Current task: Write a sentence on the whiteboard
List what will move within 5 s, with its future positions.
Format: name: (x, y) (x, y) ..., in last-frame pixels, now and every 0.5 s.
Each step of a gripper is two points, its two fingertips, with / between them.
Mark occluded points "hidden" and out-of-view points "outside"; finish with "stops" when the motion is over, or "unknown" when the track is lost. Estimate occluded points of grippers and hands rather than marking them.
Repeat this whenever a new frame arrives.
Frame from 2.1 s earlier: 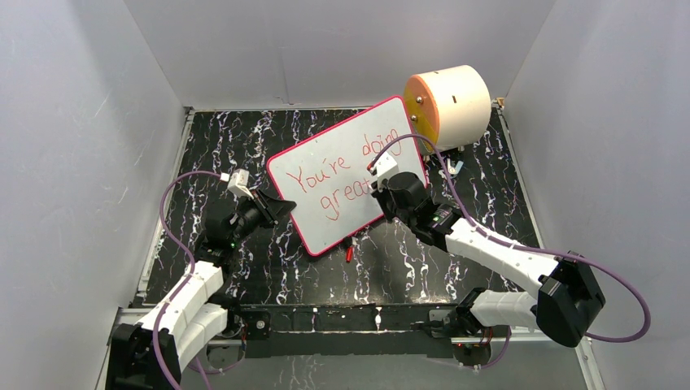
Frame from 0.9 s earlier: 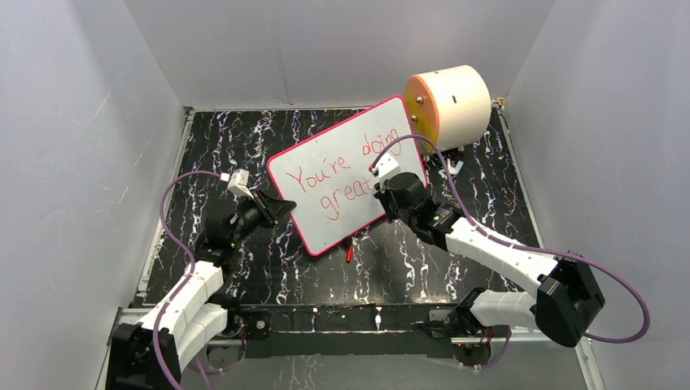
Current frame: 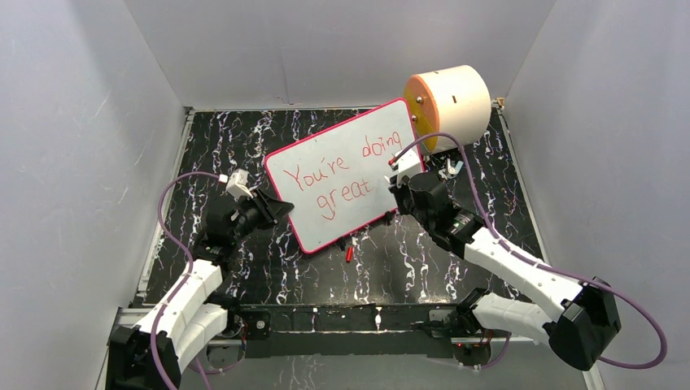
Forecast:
white marker pen: (395, 187) (390, 194) (389, 194) (393, 193) (403, 192) (410, 196) (413, 197) (417, 199) stops
robot's left gripper: (287, 205)/(291, 203) (288, 204)/(291, 203) (288, 204)/(291, 203) (285, 206)/(290, 204) (270, 201)/(284, 196) (270, 213)/(291, 208) (306, 235)/(331, 237) (335, 248)/(354, 252) (344, 256)/(355, 258) stops
robot's right gripper: (395, 189)/(398, 187) (391, 195)/(394, 194) (389, 196)/(391, 194) (393, 194)/(395, 193) (403, 193)/(405, 192) (411, 196)/(413, 195) (413, 197)/(416, 196) (418, 200)/(420, 199) stops

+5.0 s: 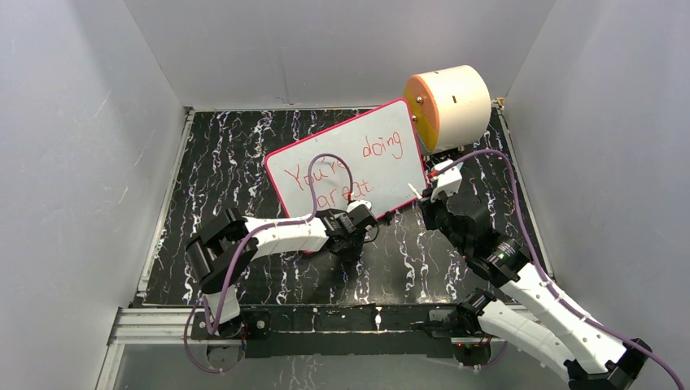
white marker pen: (420, 198) (420, 198) (413, 198) (397, 199) (378, 195) (368, 190) stops
red marker cap: hidden hidden hidden (333, 181) (331, 174) (332, 167) (335, 165) stops
robot's left gripper: (348, 253)/(355, 255) (350, 253)/(353, 254) (355, 232)/(358, 232) (340, 198)/(343, 198) (329, 174)/(332, 172) (331, 168)/(333, 166) (334, 167)/(336, 164) stops
robot's right gripper: (420, 199)/(423, 198) (420, 199)/(422, 198) (414, 199)/(417, 198) (397, 199)/(399, 197) (379, 196)/(381, 194) (370, 192)/(371, 190) stops

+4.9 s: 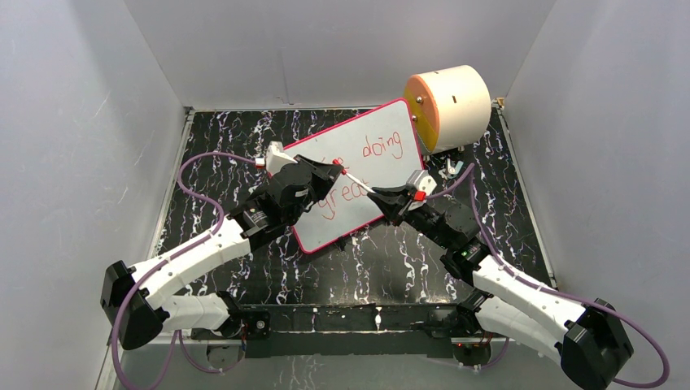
white marker pen: (365, 187) (367, 185) (368, 180) (369, 174) (369, 174) (369, 175) (370, 177) (369, 176) (368, 170) (368, 176) (376, 196)
red marker cap: (339, 166) (343, 165) (346, 159) (350, 153) (351, 154) (352, 156) (353, 159) (353, 158) (350, 152) (346, 159) (352, 181)
robot's left gripper: (339, 167)/(340, 165) (342, 166)/(344, 164) (349, 166)/(350, 164) (352, 173)/(356, 169) (339, 161)/(353, 151) (350, 153)/(357, 148) (357, 151)/(360, 149) (358, 151)/(360, 149) (356, 144)/(358, 142) (351, 152)/(353, 150) (328, 176)/(346, 170)
robot's right gripper: (369, 190)/(371, 188) (370, 187)/(372, 185) (370, 183)/(372, 181) (369, 174)/(371, 172) (369, 176)/(371, 174) (371, 179)/(373, 177) (371, 179)/(373, 177) (369, 175)/(371, 173) (368, 167)/(369, 166) (365, 173)/(366, 172) (373, 191)/(374, 189)

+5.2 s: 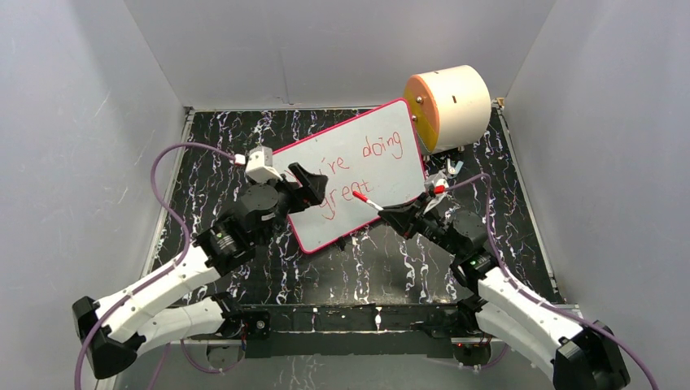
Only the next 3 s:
white marker pen: (383, 210) (388, 245) (391, 257) stops
red marker cap: (359, 196) (365, 237) (369, 249) stops
robot's left gripper: (299, 182)/(325, 175) (241, 200)/(273, 192) (225, 203)/(258, 195) (221, 206)/(255, 198) (202, 205)/(234, 198) (190, 208)/(221, 202) (192, 207)/(223, 200)
robot's right gripper: (380, 209)/(381, 207) (385, 244)/(386, 243) (386, 254)/(388, 253) (388, 254)/(409, 249) (425, 206)/(456, 201) (463, 198)/(501, 197) (464, 198)/(502, 197)

